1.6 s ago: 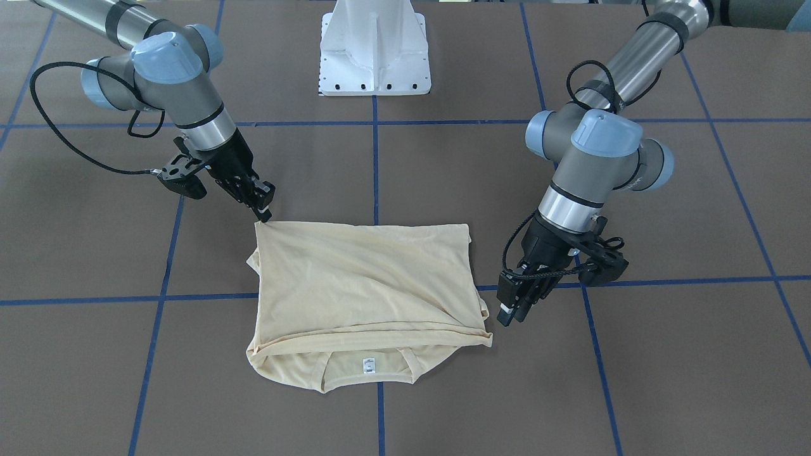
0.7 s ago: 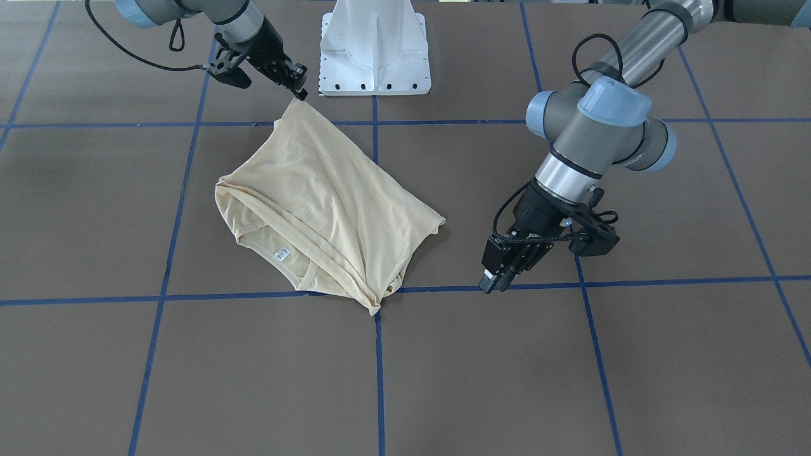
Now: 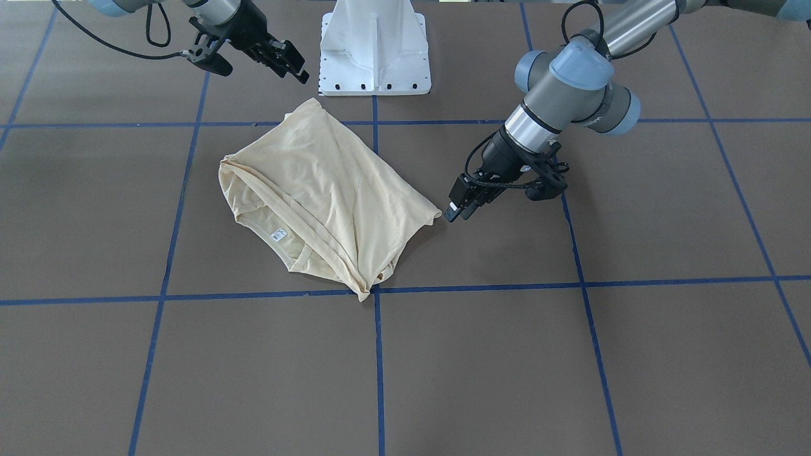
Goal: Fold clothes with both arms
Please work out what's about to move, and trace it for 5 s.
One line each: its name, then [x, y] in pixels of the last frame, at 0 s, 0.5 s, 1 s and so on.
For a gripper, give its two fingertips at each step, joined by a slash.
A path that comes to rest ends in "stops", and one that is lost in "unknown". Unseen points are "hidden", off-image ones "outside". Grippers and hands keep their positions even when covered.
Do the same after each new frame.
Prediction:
cream T-shirt: [326, 201] [326, 201] [326, 201] [326, 202] [328, 204] [349, 225] [381, 257] [394, 270] stops
robot's left gripper: [461, 218]/[447, 220] [446, 203]/[432, 206] [438, 203]/[424, 206] [436, 213]/[422, 216] [430, 222]/[429, 222] [459, 254]/[458, 254] [473, 327]/[472, 327] [484, 355]/[468, 355] [499, 324]/[472, 323] [517, 306]/[491, 305] [528, 284]/[502, 283]
robot's right gripper: [304, 82]/[285, 77] [273, 135]/[246, 120] [268, 155]/[241, 140] [268, 157]/[241, 141] [268, 159]/[241, 143] [269, 159]/[242, 143] [267, 164]/[240, 148] [298, 181]/[270, 165] [336, 177]/[306, 163] [348, 170]/[314, 161] [350, 166]/[317, 171]

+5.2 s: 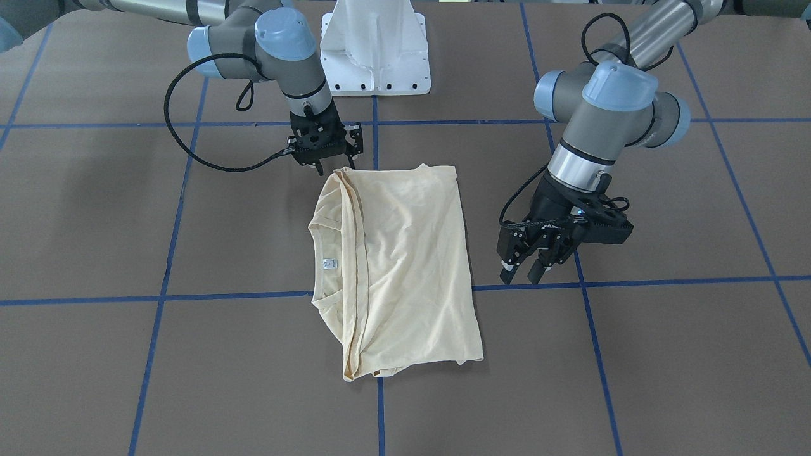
robot's left gripper: [531, 282]/[505, 282] [531, 282]/[505, 281] [530, 281]/[505, 281] [529, 281]/[503, 281] [529, 281]/[503, 281] [529, 281]/[503, 281] [529, 281]/[503, 281] [529, 281]/[503, 281] [529, 281]/[503, 280] [527, 280]/[502, 280] [510, 255]/[488, 256]
robot's right gripper: [352, 167]/[322, 173] [342, 172]/[334, 174] [334, 173]/[333, 173] [332, 157]/[331, 157] [339, 156]/[320, 158] [344, 166]/[316, 160] [344, 178]/[324, 165] [347, 185]/[330, 173] [339, 181]/[335, 179] [336, 178]/[335, 178] [328, 170]/[328, 169]

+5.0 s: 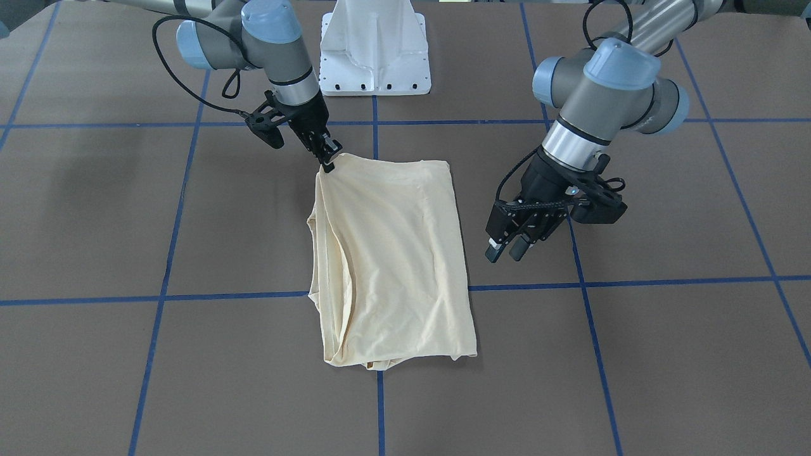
cream T-shirt: [390, 262] [390, 262] [390, 262] [390, 262] [390, 262] [390, 262] [390, 262] [390, 261] [390, 261] [386, 255] [382, 248]
robot's left gripper: [512, 258]/[490, 259] [500, 238]/[480, 240] [502, 238]/[482, 240] [501, 239]/[482, 241] [501, 240]/[482, 242] [501, 239]/[481, 241] [501, 238]/[481, 240] [501, 239]/[482, 241] [498, 237]/[479, 239] [485, 227]/[466, 230] [465, 196]/[449, 199]
robot's right gripper: [329, 171]/[328, 170] [329, 167]/[328, 167] [349, 191]/[333, 178] [347, 191]/[330, 177] [343, 184]/[322, 167] [343, 186]/[322, 169] [339, 186]/[329, 177] [335, 183]/[334, 182] [333, 178]/[332, 177] [328, 169]/[327, 168] [325, 159]/[324, 158]

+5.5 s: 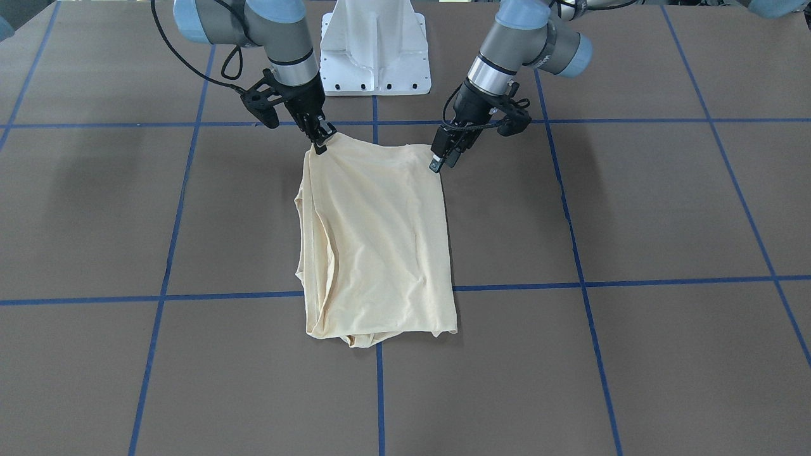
cream T-shirt: [376, 241] [376, 239] [376, 239] [376, 239] [375, 237] [374, 234] [372, 230] [372, 232] [376, 244] [379, 257] [378, 260]
robot's left gripper: [447, 167]/[433, 172] [442, 158]/[427, 162] [439, 153]/[424, 158] [431, 154]/[427, 155] [424, 144]/[424, 145] [425, 112]/[424, 112] [425, 119]/[425, 119] [438, 183]/[437, 183] [450, 236]/[450, 237] [469, 295]/[466, 296] [507, 305]/[477, 320]
robot's right gripper: [321, 152]/[320, 151] [322, 151]/[321, 150] [323, 150]/[322, 149] [323, 150]/[321, 149] [321, 149]/[320, 149] [310, 126]/[309, 125] [304, 142]/[303, 141] [305, 198]/[304, 197] [318, 250]/[317, 249] [324, 293]/[320, 290] [312, 339]/[279, 310]

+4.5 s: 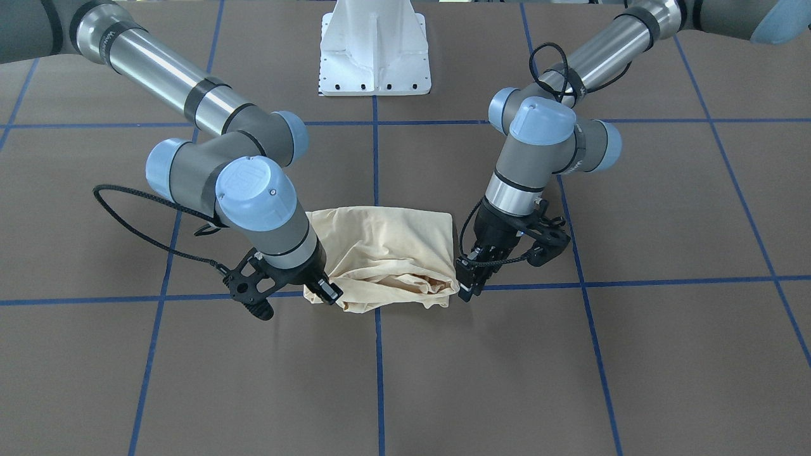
robot's left gripper: [471, 296]/[467, 298] [507, 304]/[477, 320] [537, 285]/[497, 288] [649, 264]/[602, 251] outside/[765, 220] outside outside stops
robot's right gripper: [324, 296]/[319, 291] [312, 339]/[278, 310] [252, 333]/[213, 306] [98, 320]/[45, 309] outside outside outside outside outside outside outside

